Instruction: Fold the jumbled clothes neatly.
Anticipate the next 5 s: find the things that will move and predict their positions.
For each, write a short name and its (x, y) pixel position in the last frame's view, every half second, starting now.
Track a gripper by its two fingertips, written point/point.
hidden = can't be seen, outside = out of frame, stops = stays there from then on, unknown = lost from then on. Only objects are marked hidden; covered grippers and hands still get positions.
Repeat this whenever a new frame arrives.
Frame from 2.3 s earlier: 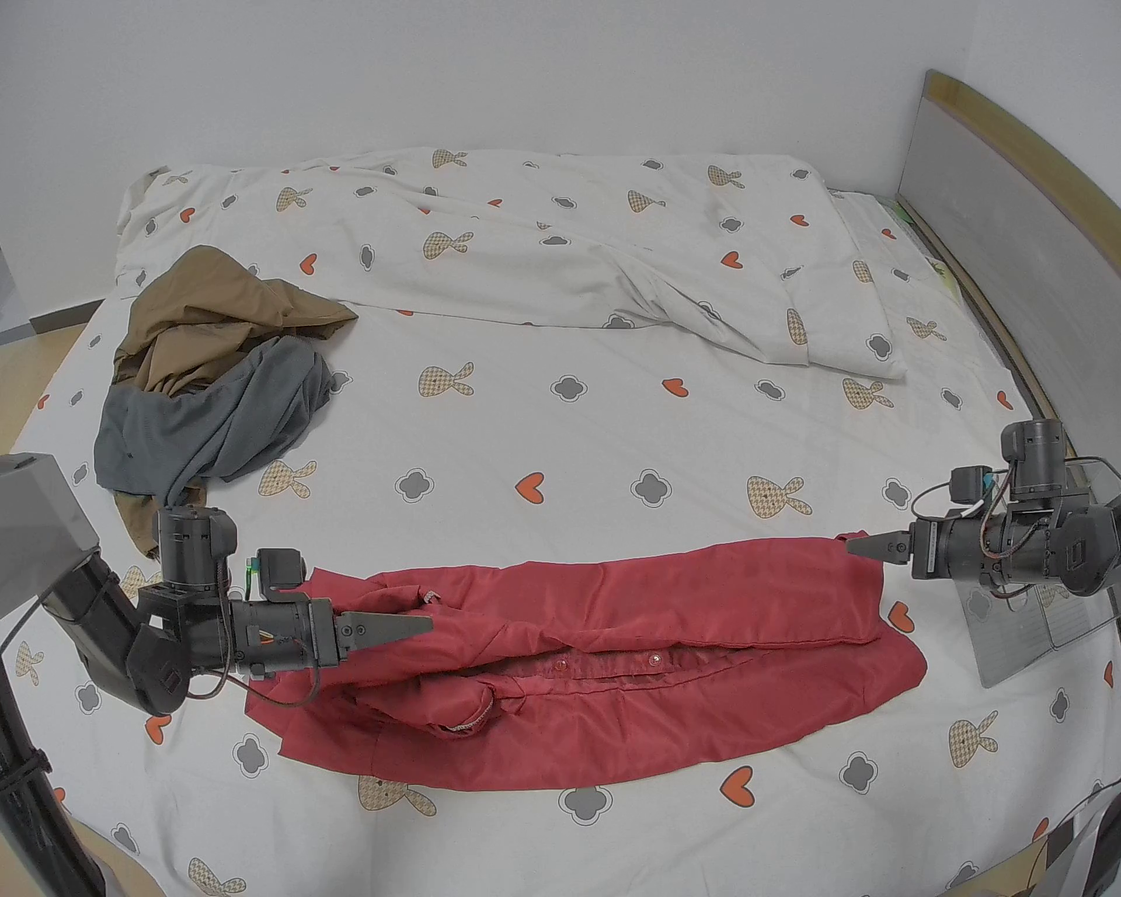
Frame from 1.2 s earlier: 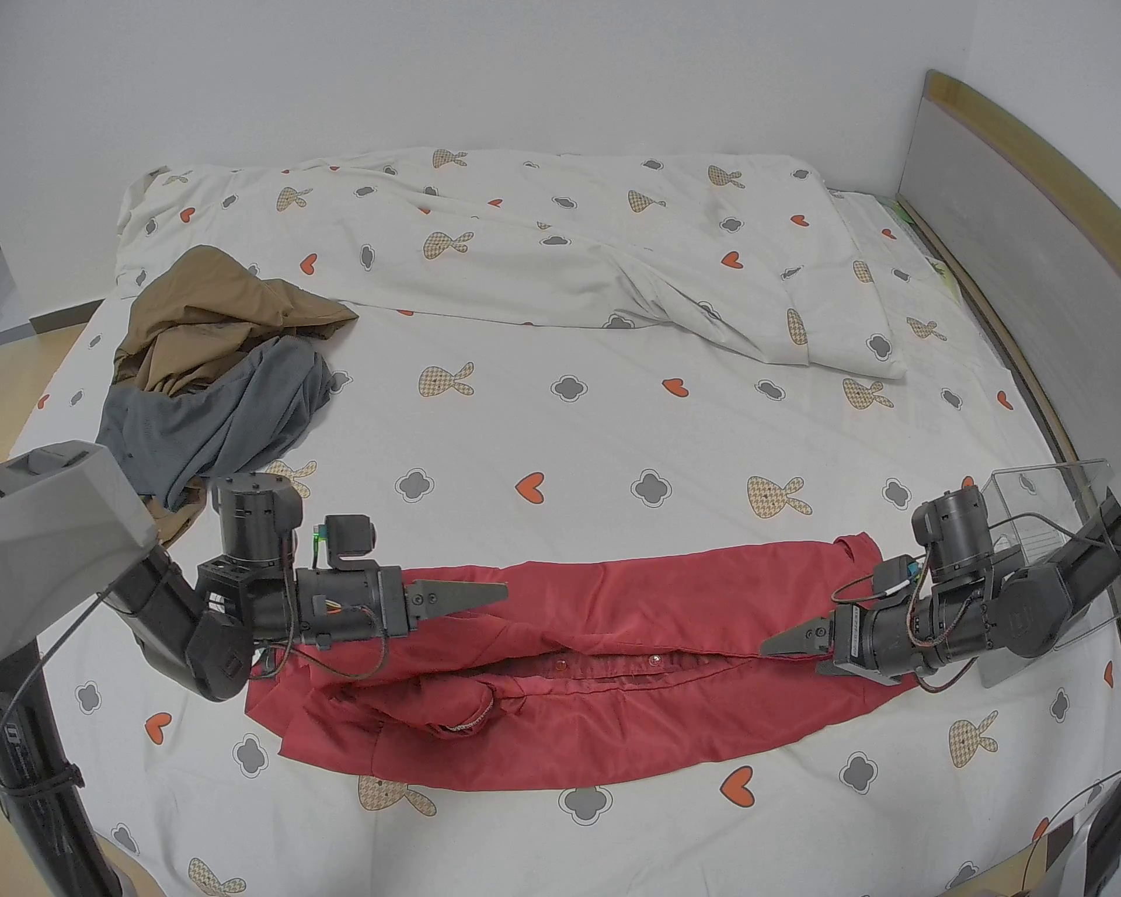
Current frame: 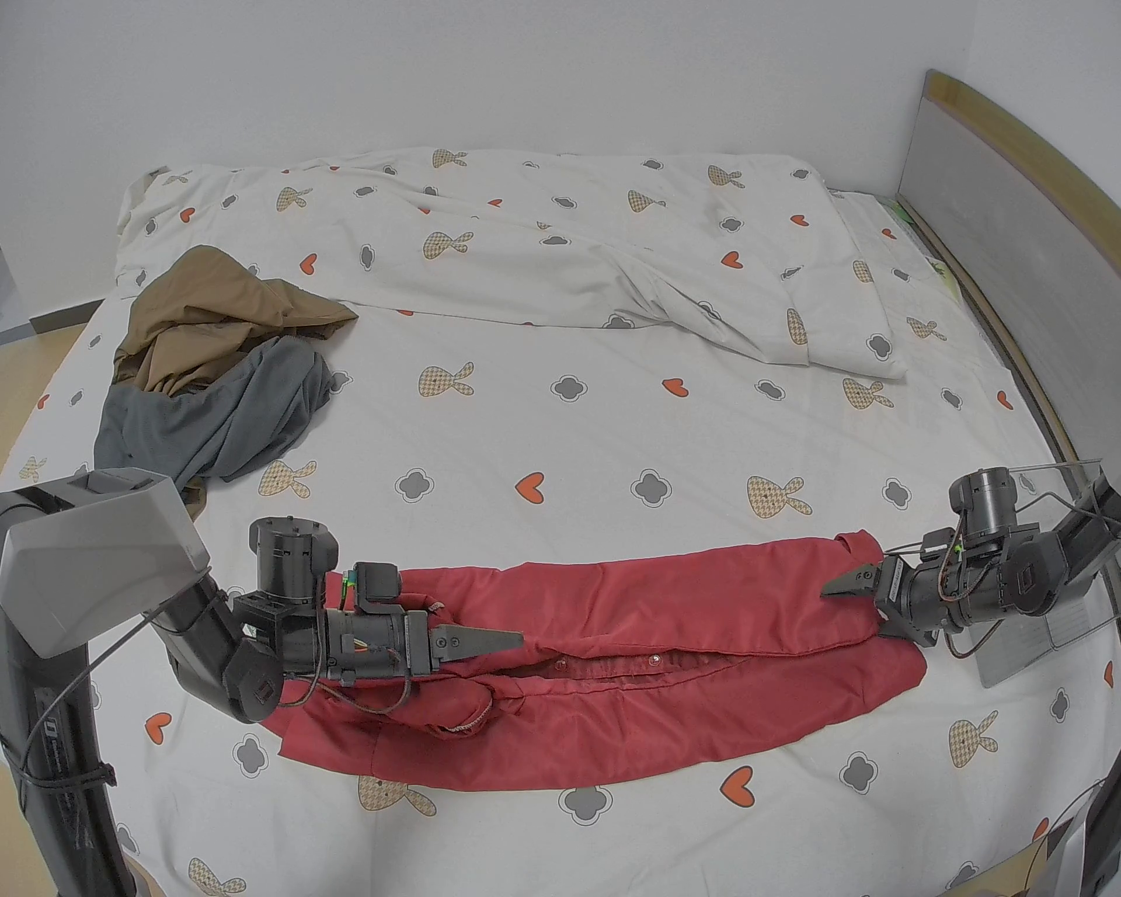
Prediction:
robot's left gripper: (484, 639)/(520, 635) (483, 639)/(519, 635) (503, 675)/(541, 676) (506, 687)/(545, 690) (505, 685)/(544, 689) (486, 632)/(523, 642) (361, 604)/(393, 592) (364, 669)/(396, 654) (320, 612)/(349, 601) (310, 610)/(342, 601) (324, 614)/(356, 602)
robot's right gripper: (825, 584)/(872, 622) (850, 582)/(853, 584) (867, 497)/(870, 500) (879, 542)/(883, 544) (867, 526)/(914, 559) (816, 463)/(858, 509) (760, 524)/(802, 566) (766, 547)/(809, 589) stops

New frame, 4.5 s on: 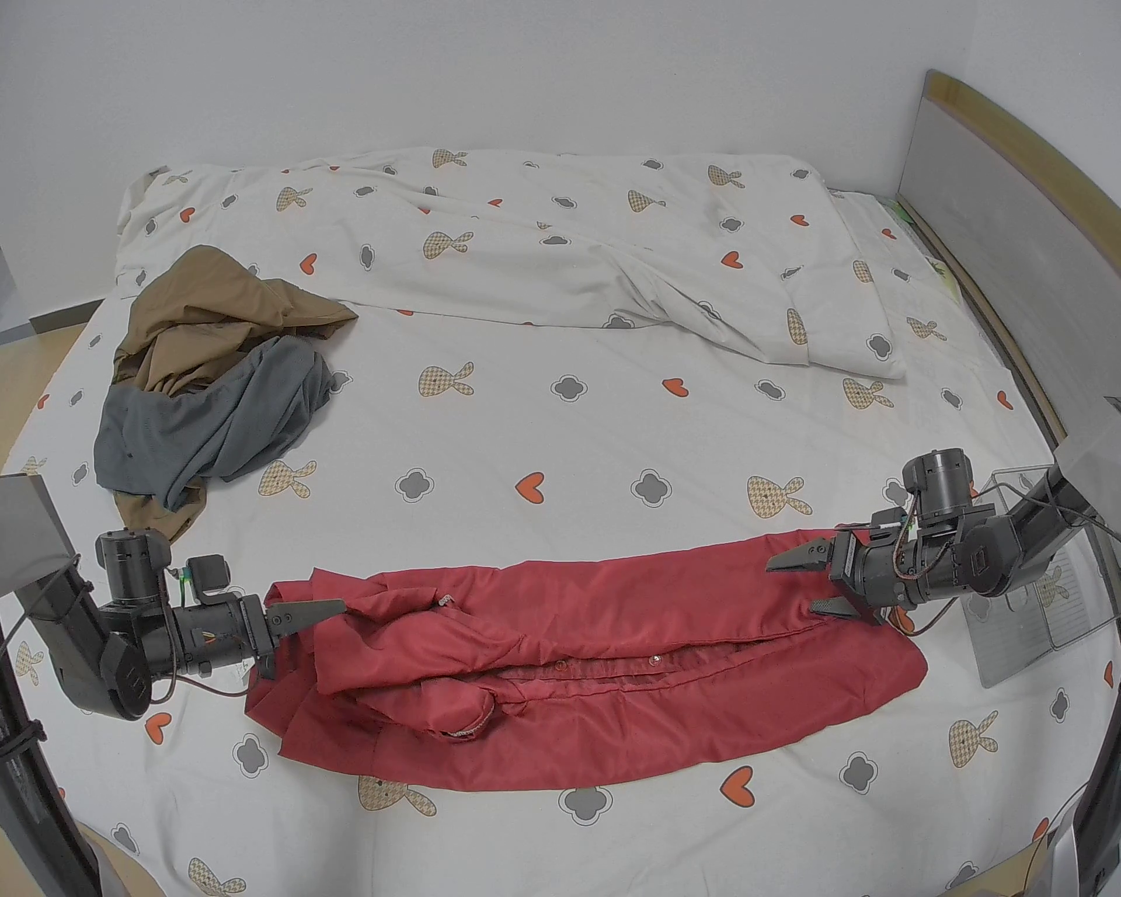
robot's left gripper: (310, 610)/(342, 601) (324, 614)/(356, 602) (349, 610)/(382, 601) (354, 600)/(386, 585) (362, 599)/(391, 580) (373, 599)/(375, 597) (365, 544)/(366, 542) (361, 553)/(363, 552) (325, 554)/(353, 532) (339, 547)/(360, 520) (367, 618)/(392, 595)
robot's right gripper: (770, 560)/(814, 601) (768, 556)/(811, 597) (767, 555)/(810, 596) (766, 557)/(809, 598) (766, 559)/(809, 599) (764, 563)/(807, 603) (761, 575)/(805, 614) stops

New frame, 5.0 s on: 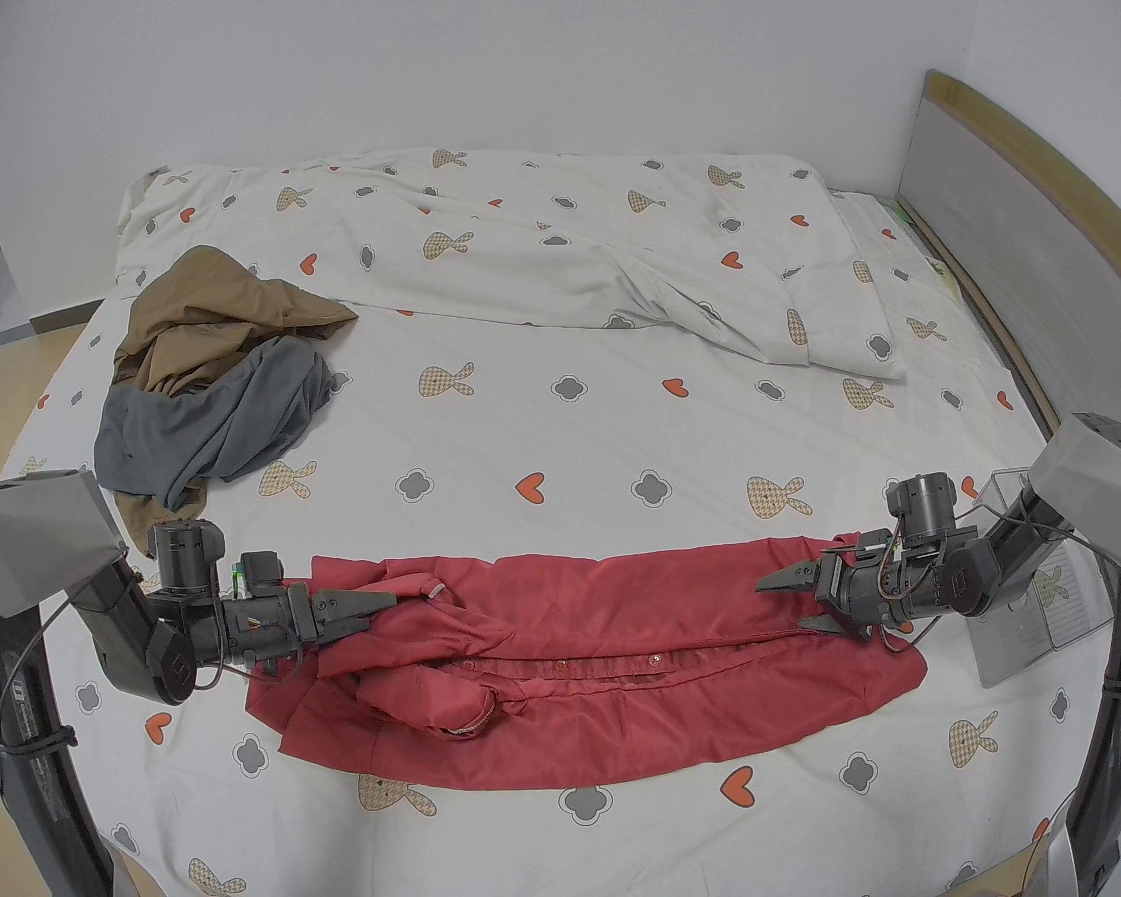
robot's left gripper: (367, 618)/(392, 595) (359, 639)/(383, 613) (352, 645)/(376, 619) (343, 591)/(362, 564) (294, 514)/(296, 483) (281, 502)/(276, 474) (291, 514)/(286, 490) (300, 525)/(296, 504) (304, 530)/(299, 509) (306, 535)/(303, 514) (308, 537)/(305, 516)
robot's right gripper: (761, 582)/(804, 621) (770, 577)/(812, 617) (790, 553)/(830, 595) (835, 490)/(874, 534) (857, 579)/(902, 566) (839, 619)/(882, 604) (830, 611)/(869, 601) (822, 608)/(849, 609) (812, 619)/(839, 622) (824, 619)/(827, 619) (836, 618)/(838, 619)

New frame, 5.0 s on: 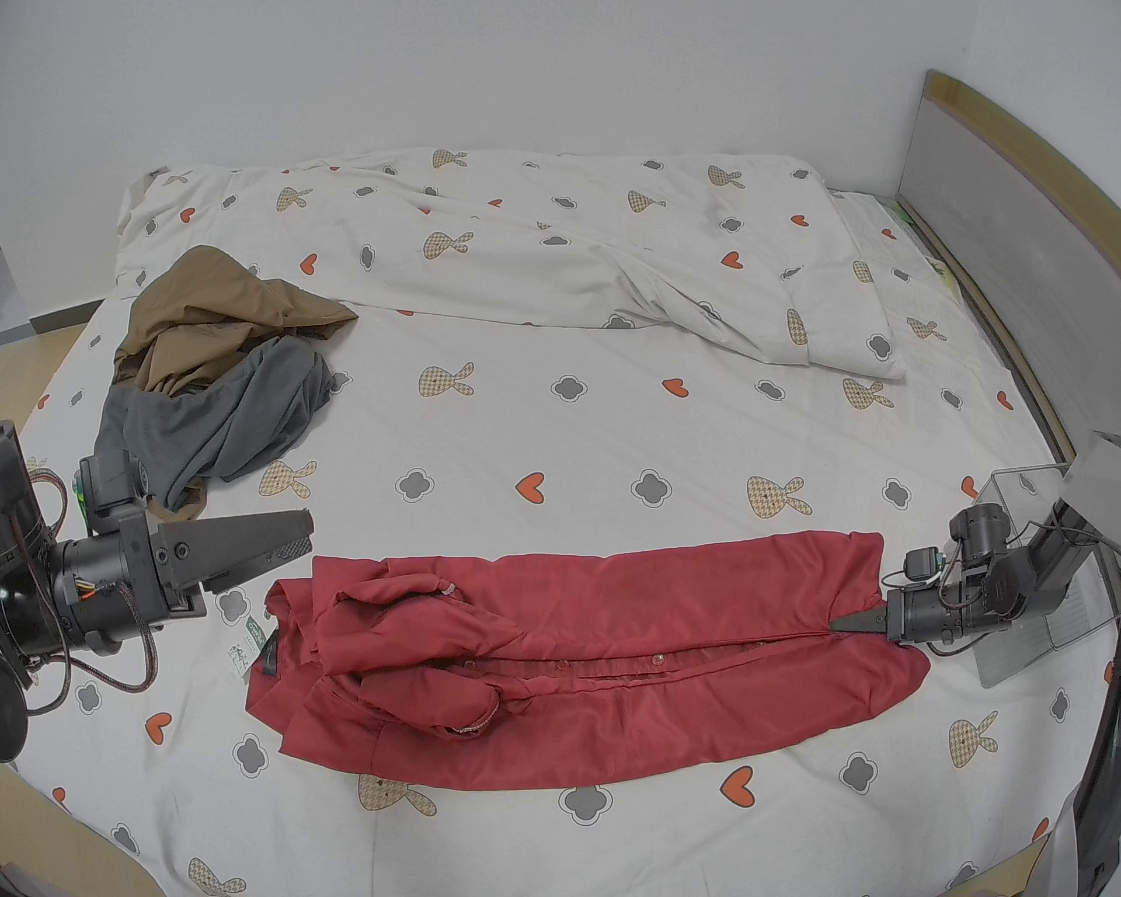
red jacket: (580, 662) (622, 652) (648, 652) (674, 652) (609, 648) (583, 652) (571, 655) (563, 654) stops
robot's left gripper: (308, 537)/(305, 516) (309, 538)/(306, 517) (312, 541)/(311, 519) (317, 543)/(316, 522) (314, 539)/(312, 519) (313, 539)/(312, 518) (312, 539)/(311, 518) (316, 546)/(317, 529) (331, 563)/(340, 552) (453, 611)/(486, 608) (470, 614)/(505, 600)
robot's right gripper: (836, 618)/(838, 619) (888, 580)/(890, 581) (968, 570)/(970, 571) (900, 553)/(902, 553) (683, 558)/(688, 558) (594, 566)/(600, 565) (512, 573)/(535, 569) (378, 591)/(474, 581) (397, 572)/(493, 570) (589, 614)/(668, 619) (703, 593)/(761, 607)

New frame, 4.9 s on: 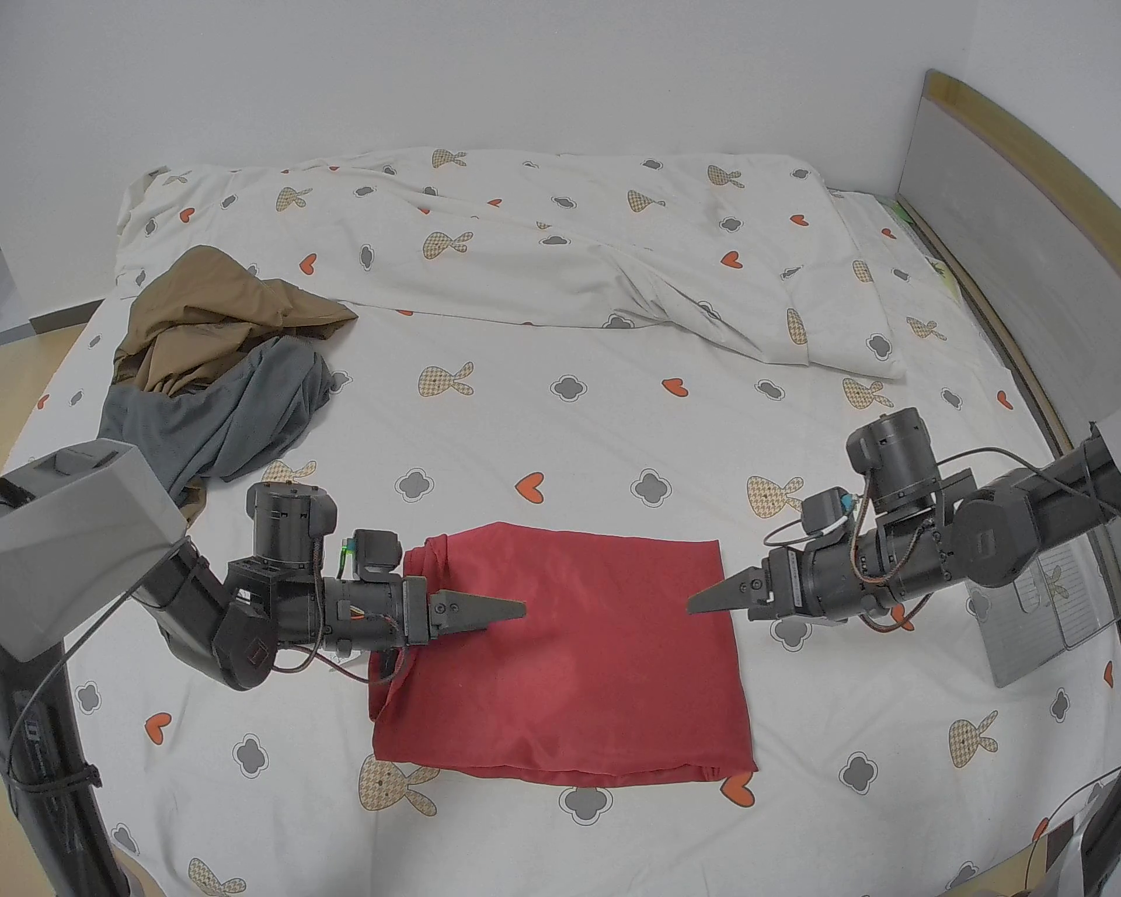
robot's left gripper: (485, 614)/(520, 604) (418, 619)/(449, 599) (373, 645)/(410, 636) (366, 669)/(409, 665) (402, 642)/(438, 634) (444, 645)/(481, 641) (466, 636)/(503, 633) (488, 641)/(526, 640) (501, 639)/(539, 639) (513, 641)/(552, 641) (526, 645)/(565, 645)
robot's right gripper: (689, 598)/(751, 608) (719, 583)/(774, 599) (720, 580)/(774, 596) (713, 587)/(761, 594) (719, 606)/(755, 619) (684, 621)/(718, 627) (639, 645)/(676, 651) (602, 648)/(636, 657) (596, 643)/(620, 658) (589, 650)/(613, 664) (574, 656)/(600, 668)

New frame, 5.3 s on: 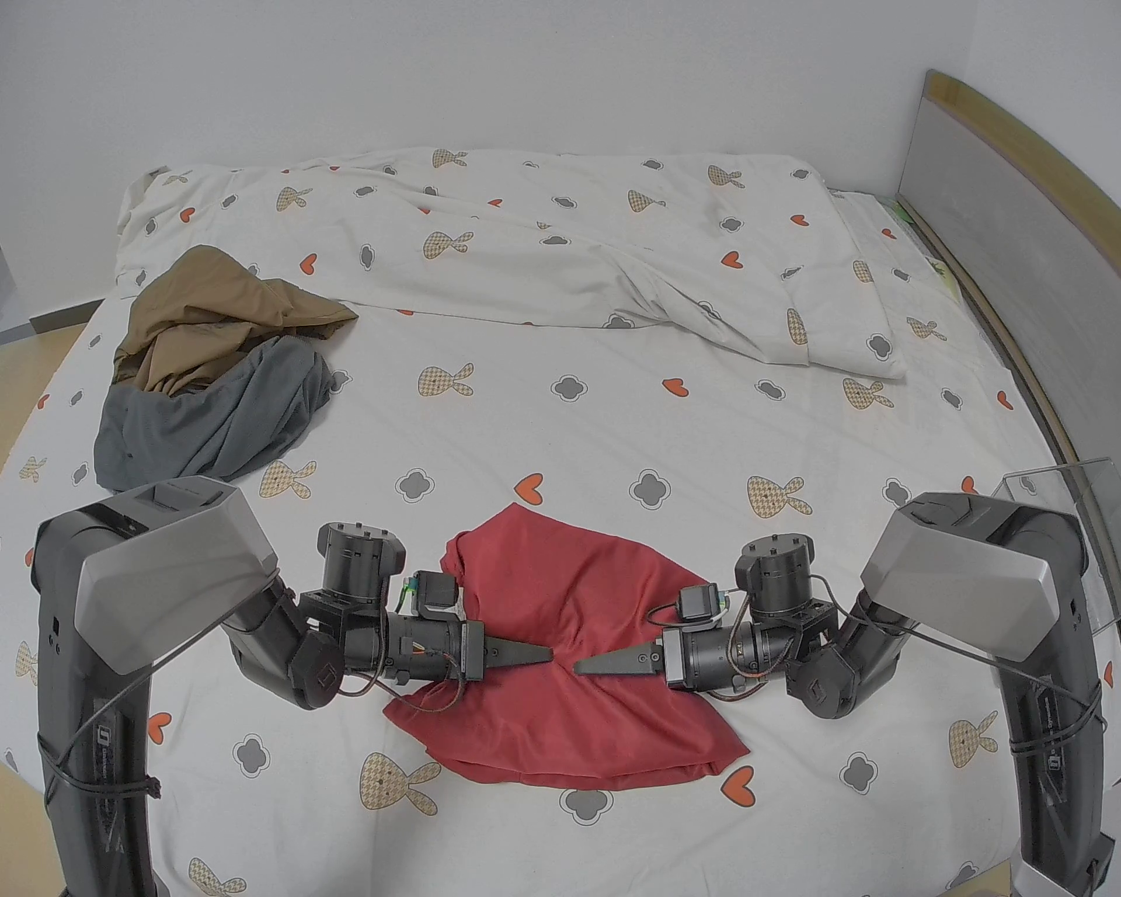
red jacket: (569, 659) (567, 660) (566, 640) (569, 619) (570, 605) (569, 602) (570, 602) (579, 607) (587, 611) stops
robot's left gripper: (540, 649)/(551, 649) (541, 650)/(546, 650) (548, 632)/(553, 631) (537, 608)/(543, 606) (529, 588)/(536, 585) (530, 586)/(537, 583) (533, 590)/(540, 587) (546, 605)/(554, 602) stops
robot's right gripper: (576, 659)/(597, 669) (588, 671)/(592, 673) (583, 638)/(588, 640) (596, 597)/(601, 601) (604, 595)/(609, 598) (605, 596)/(609, 599) (607, 595)/(612, 599) (618, 591)/(624, 595) (625, 577)/(630, 582) stops

